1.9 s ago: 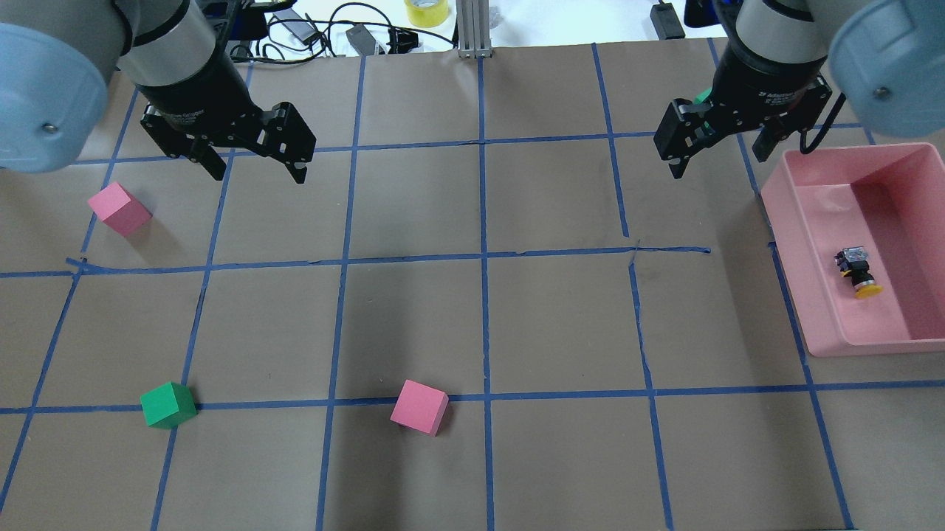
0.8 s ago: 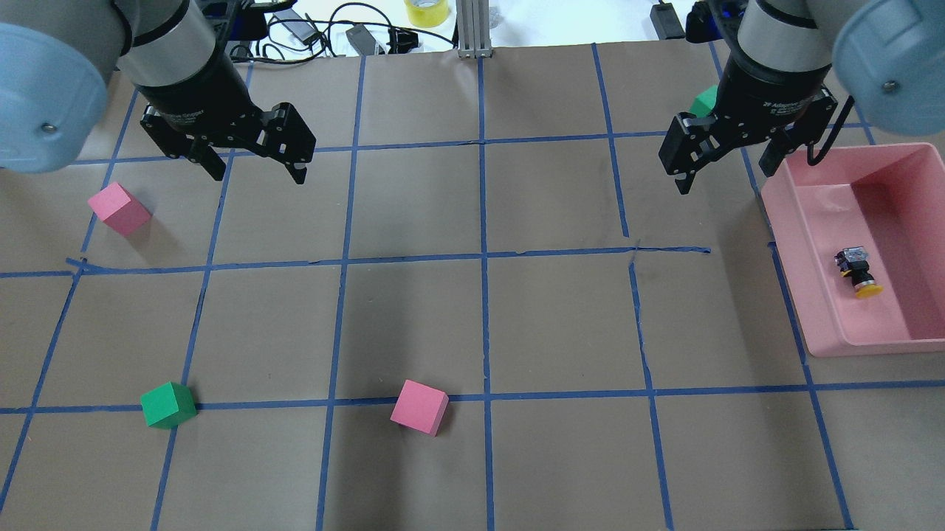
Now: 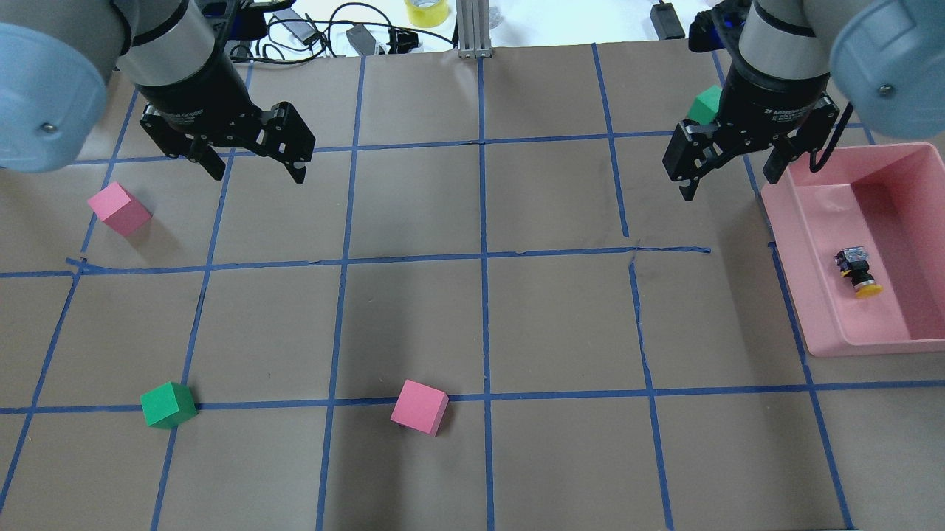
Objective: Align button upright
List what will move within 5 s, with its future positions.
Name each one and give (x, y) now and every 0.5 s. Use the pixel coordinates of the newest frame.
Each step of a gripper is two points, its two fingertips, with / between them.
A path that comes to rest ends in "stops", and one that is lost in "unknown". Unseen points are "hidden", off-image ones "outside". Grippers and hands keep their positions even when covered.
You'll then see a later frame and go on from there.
yellow-capped black push button: (858, 273) (858, 273) (858, 273) (858, 273) (858, 273) (858, 273) (858, 273) (858, 273) (858, 272) (859, 270) (873, 254)
robot's right gripper: (687, 194)/(765, 179) (720, 171)/(799, 162) (835, 159)/(916, 159) (877, 177)/outside (848, 213)/(913, 217) (835, 239)/(897, 243) (834, 248)/(894, 252) (832, 258)/(890, 263) (827, 265)/(883, 271) (839, 270)/(865, 273) (853, 254)/(881, 257)

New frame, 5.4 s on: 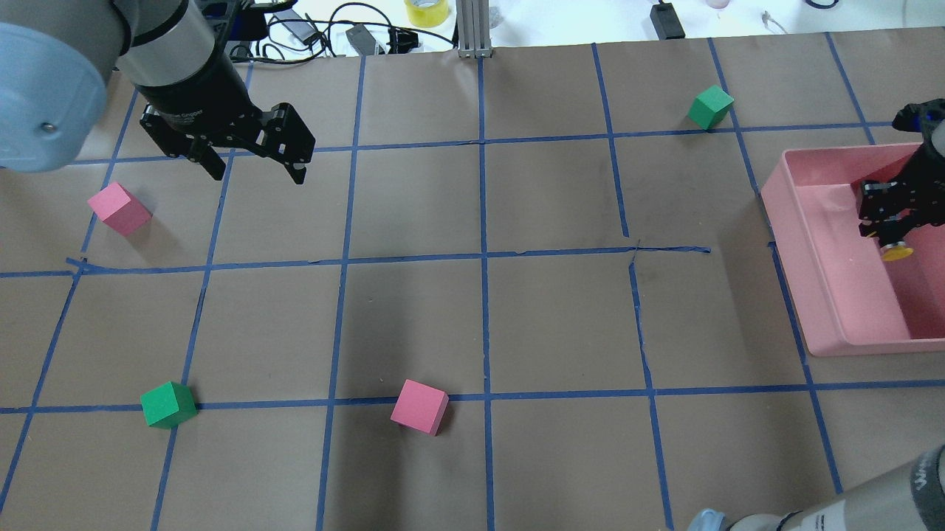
yellow-capped black push button: (889, 236) (779, 201) (669, 166) (570, 157) (503, 172) (474, 188) (467, 197) stops
robot's left gripper: (226, 175)/(300, 178) (225, 175)/(299, 178) (225, 175)/(299, 178) (225, 176)/(300, 178) (225, 176)/(300, 178) (225, 176)/(300, 178) (225, 176)/(300, 178) (224, 176)/(299, 178) (225, 179)/(299, 181) (238, 184)/(309, 183) (278, 168)/(343, 167)
robot's right gripper: (866, 231)/(895, 234) (865, 166)/(896, 168) (692, 135)/(719, 137) (543, 148)/(567, 153) (485, 167)/(507, 174) (462, 183)/(483, 191) (456, 192)/(477, 199) (445, 193)/(481, 206) (437, 181)/(488, 194) (494, 183)/(551, 186) (555, 180)/(618, 180)

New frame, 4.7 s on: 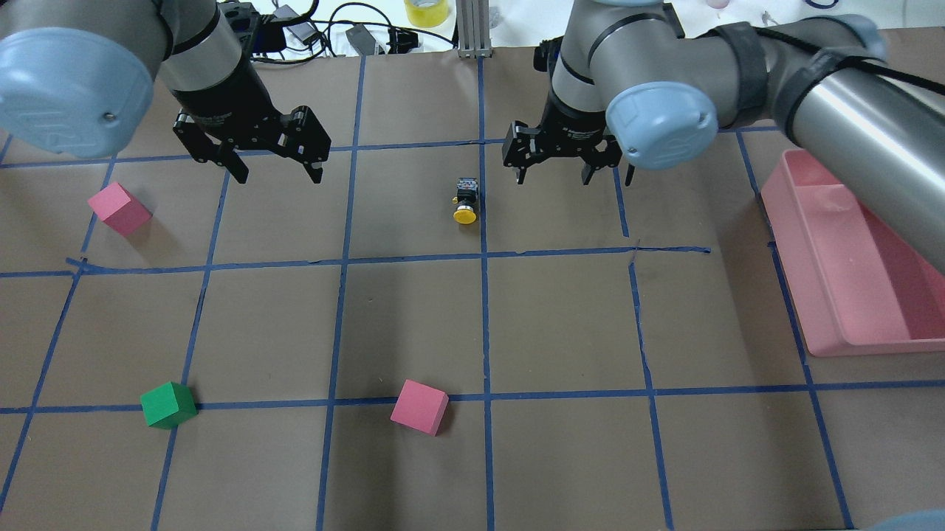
robot's left gripper: (248, 180)/(317, 179) (306, 166)/(369, 166) (359, 188)/(416, 190) (388, 220)/(441, 223) (416, 248)/(466, 248) (432, 220)/(480, 220) (438, 214)/(484, 213) (442, 210)/(485, 210) (451, 210)/(477, 211) (453, 200)/(475, 201) (457, 196)/(480, 196)
robot's right gripper: (520, 180)/(580, 181) (573, 179)/(636, 177) (650, 167)/(715, 159) (704, 150)/(775, 144) (720, 144)/(792, 139) (722, 142)/(795, 137) (721, 139)/(794, 134) (717, 136)/(791, 132) (689, 141)/(762, 134) (682, 156)/(755, 149) (681, 162)/(755, 154)

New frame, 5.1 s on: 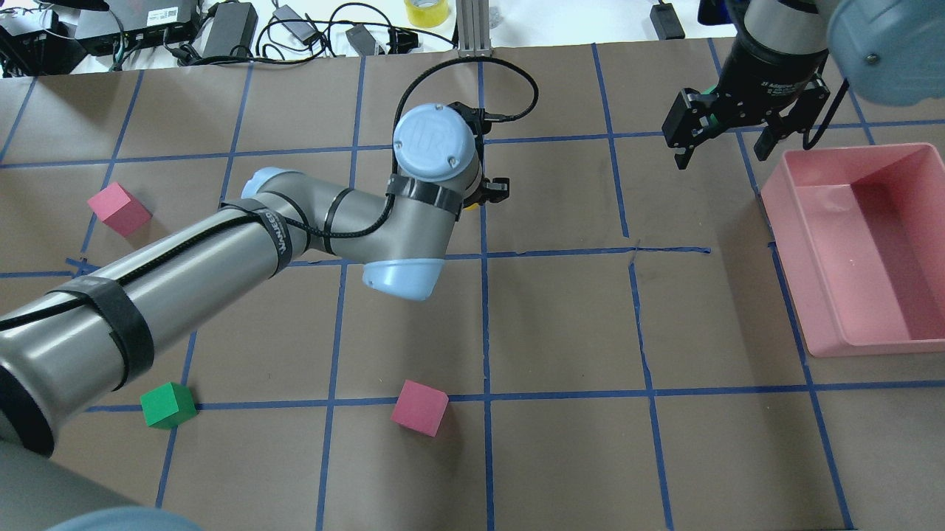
yellow-capped black push button: (467, 195) (467, 215) (474, 234) (480, 223) (482, 228) (485, 241) (486, 250) stops
robot's left gripper: (456, 198)/(479, 198) (454, 223)/(480, 221) (464, 243)/(489, 236) (471, 232)/(494, 223) (473, 239)/(495, 230) (477, 251)/(498, 241) (476, 260)/(499, 249) (465, 251)/(502, 234) (428, 221)/(477, 204) (369, 200)/(432, 192) (309, 179)/(369, 180)
robot's right gripper: (682, 163)/(755, 156) (681, 167)/(754, 160) (685, 168)/(759, 159) (683, 170)/(756, 161) (663, 174)/(735, 163) stops

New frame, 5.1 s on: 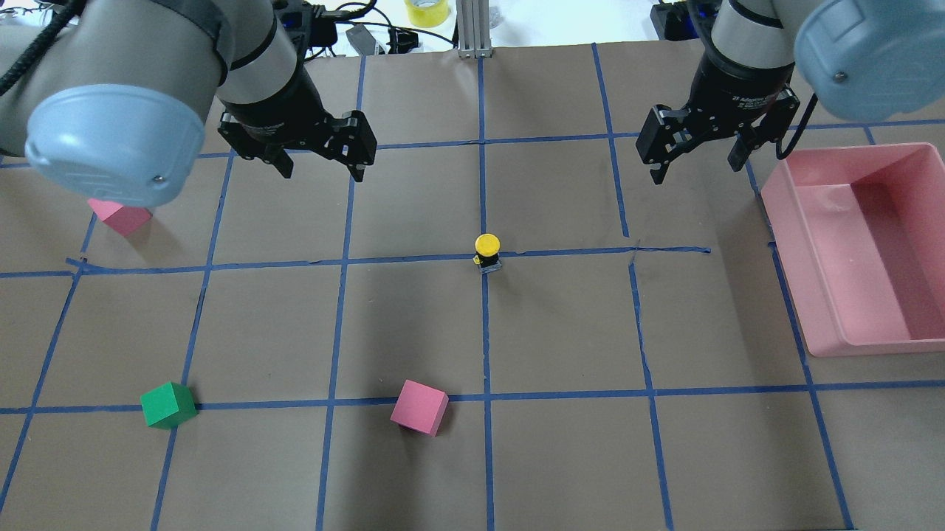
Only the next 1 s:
robot's left gripper: (297, 174)/(357, 176) (241, 163)/(315, 165) (227, 170)/(302, 171)

